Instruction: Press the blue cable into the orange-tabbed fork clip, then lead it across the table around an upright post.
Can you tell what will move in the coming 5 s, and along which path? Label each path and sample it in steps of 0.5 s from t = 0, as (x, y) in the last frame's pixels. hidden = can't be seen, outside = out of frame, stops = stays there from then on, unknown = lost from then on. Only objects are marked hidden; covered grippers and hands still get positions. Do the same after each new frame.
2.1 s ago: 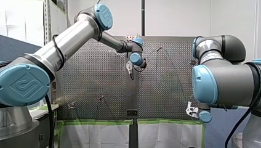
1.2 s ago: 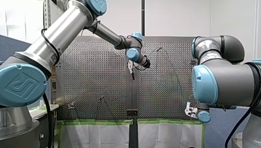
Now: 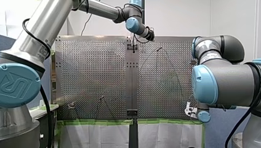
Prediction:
robot's left gripper: (153, 37) (155, 45) (157, 41) (157, 32) (156, 40) (153, 41) (150, 42) (146, 42) (146, 42) (146, 40) (146, 33)

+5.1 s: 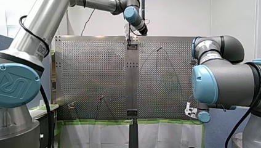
robot's left gripper: (145, 31) (141, 23) (140, 28) (139, 35) (138, 42) (136, 48) (135, 54) (130, 60) (125, 66) (121, 74) (117, 84)

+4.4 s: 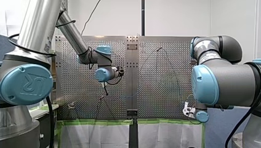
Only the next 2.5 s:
robot's left gripper: (122, 72) (118, 82) (114, 88) stops

